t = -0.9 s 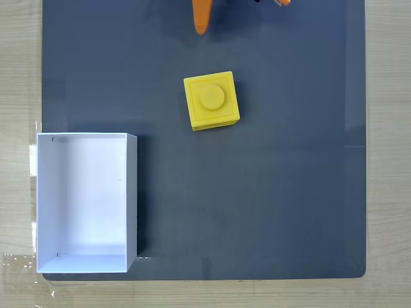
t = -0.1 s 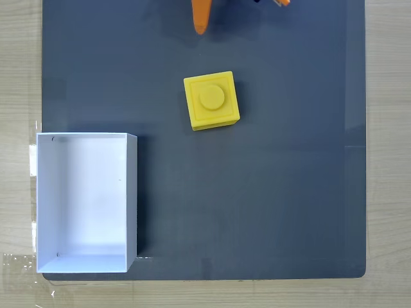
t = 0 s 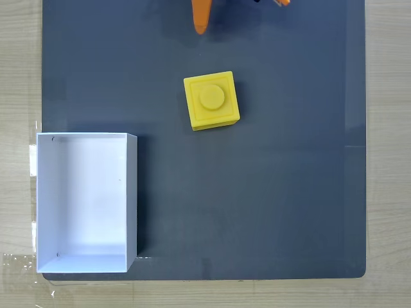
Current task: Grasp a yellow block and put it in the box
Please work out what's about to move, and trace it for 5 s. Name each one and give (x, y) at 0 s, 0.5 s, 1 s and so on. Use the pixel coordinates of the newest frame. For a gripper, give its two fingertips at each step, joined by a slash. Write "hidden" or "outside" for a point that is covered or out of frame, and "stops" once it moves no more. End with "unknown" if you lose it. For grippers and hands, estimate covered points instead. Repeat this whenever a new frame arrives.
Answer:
yellow block: (212, 101) (212, 101) (212, 101) (212, 101) (212, 101) (212, 101) (212, 101) (207, 111) (203, 203) (113, 224) (74, 221)
gripper: (200, 33)/(200, 34) (200, 33)/(200, 34) (200, 33)/(200, 34) (201, 40)/(201, 42) (222, 50)/(225, 58) (217, 63)/(235, 123) (213, 78)/(229, 131) (208, 90)/(216, 118) (197, 185)/(207, 223) (49, 228)/(26, 267) (88, 206)/(77, 238)

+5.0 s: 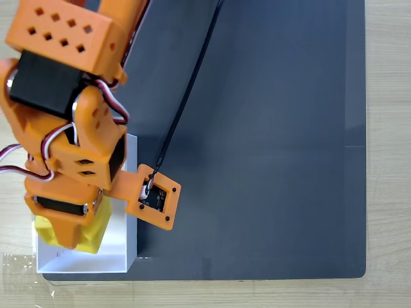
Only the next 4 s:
yellow block: (74, 221) (92, 195) (92, 202) stops
gripper: (88, 206)/(77, 238) (103, 185)/(95, 214) (103, 181)/(91, 235) (83, 167)/(60, 233) (137, 39)/(135, 43) outside (211, 25)/(211, 25) (209, 32)/(209, 32) (209, 32)/(209, 32)

